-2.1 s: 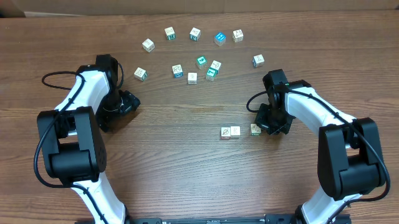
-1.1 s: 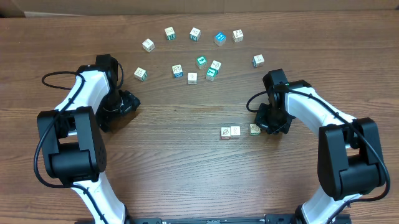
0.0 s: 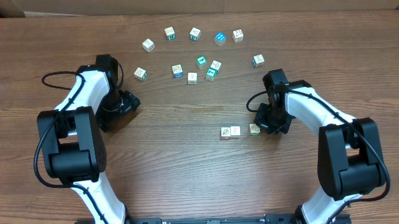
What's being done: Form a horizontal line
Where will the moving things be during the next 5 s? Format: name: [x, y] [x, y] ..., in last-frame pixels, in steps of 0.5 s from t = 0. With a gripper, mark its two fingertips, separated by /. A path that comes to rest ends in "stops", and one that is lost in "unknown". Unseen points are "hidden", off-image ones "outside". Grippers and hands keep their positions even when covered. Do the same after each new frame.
wooden letter block with green side: [254, 129] [254, 129] [254, 129] [254, 129] [254, 129] [251, 129] [247, 129] stops
robot's right gripper: [263, 129]/[266, 130] [263, 129]/[266, 130] [263, 129]/[266, 130] [263, 129]/[266, 130] [261, 129]/[264, 130] [258, 129]/[261, 130] [255, 126]/[259, 128] [256, 125]/[259, 126] [253, 126]/[256, 127] [253, 129]/[257, 130] [252, 129]/[256, 130]

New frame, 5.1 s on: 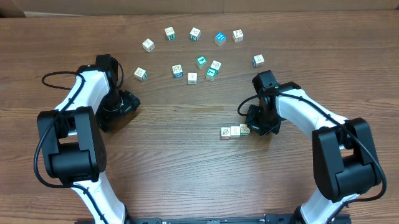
robot's right gripper: [253, 129]/[256, 131] [255, 128]/[258, 129] [257, 112]/[257, 112] [250, 111]/[250, 111] [247, 111]/[247, 111] [242, 116]/[242, 116] stops

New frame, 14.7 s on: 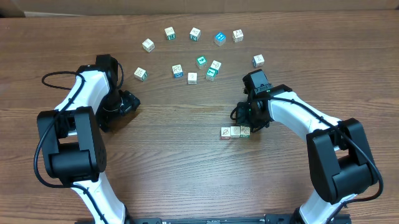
robot's right gripper: [242, 122]/[242, 122] [242, 122]/[242, 122] [243, 123]/[243, 123] [250, 115]/[250, 115] [258, 125]/[258, 125] [258, 126]/[258, 126] stops

